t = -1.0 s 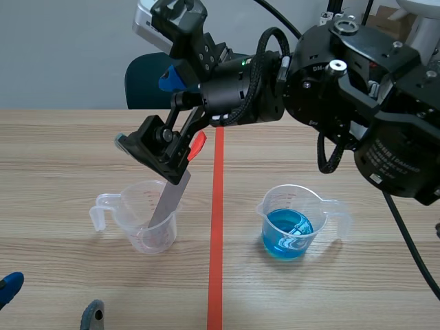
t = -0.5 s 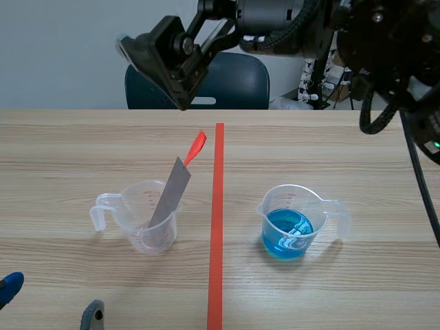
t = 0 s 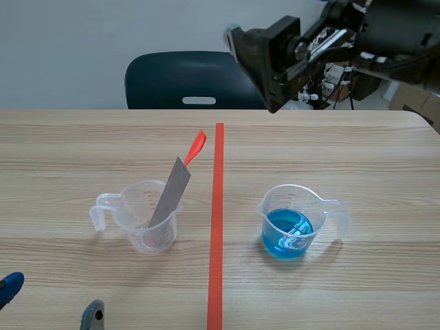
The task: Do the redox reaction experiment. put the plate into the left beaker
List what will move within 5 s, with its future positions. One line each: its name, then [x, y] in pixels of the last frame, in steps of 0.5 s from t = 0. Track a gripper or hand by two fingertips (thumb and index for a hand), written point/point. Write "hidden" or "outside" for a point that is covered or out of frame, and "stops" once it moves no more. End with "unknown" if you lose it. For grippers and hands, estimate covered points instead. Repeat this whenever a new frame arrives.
human hand on the left: outside outside outside outside [302, 0]/[296, 3] [246, 4]/[240, 15] [242, 9]/[237, 22] [276, 9]/[271, 21] [316, 8]/[311, 20] [356, 7]/[350, 18] outside
robot's left gripper: [24, 282]/[91, 307] [18, 307]/outside [17, 310]/outside [15, 308]/outside [15, 308]/outside [15, 308]/outside [15, 308]/outside [15, 308]/outside [15, 308]/outside [17, 301]/[88, 327] [17, 301]/[88, 327]
robot's right gripper: [239, 26]/outside [333, 63]/[411, 19] [359, 114]/[436, 58] [387, 115]/outside [395, 191]/outside [387, 234]/outside [375, 215]/[432, 124] [380, 189]/outside [381, 193]/outside stops

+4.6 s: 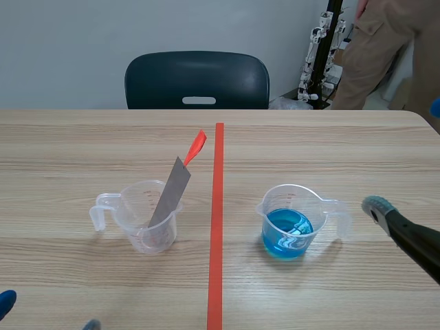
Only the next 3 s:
robot's right gripper: [382, 193]/outside [386, 183]/outside [395, 166]/outside [395, 166]/outside [395, 158]/outside [395, 158]/outside unknown

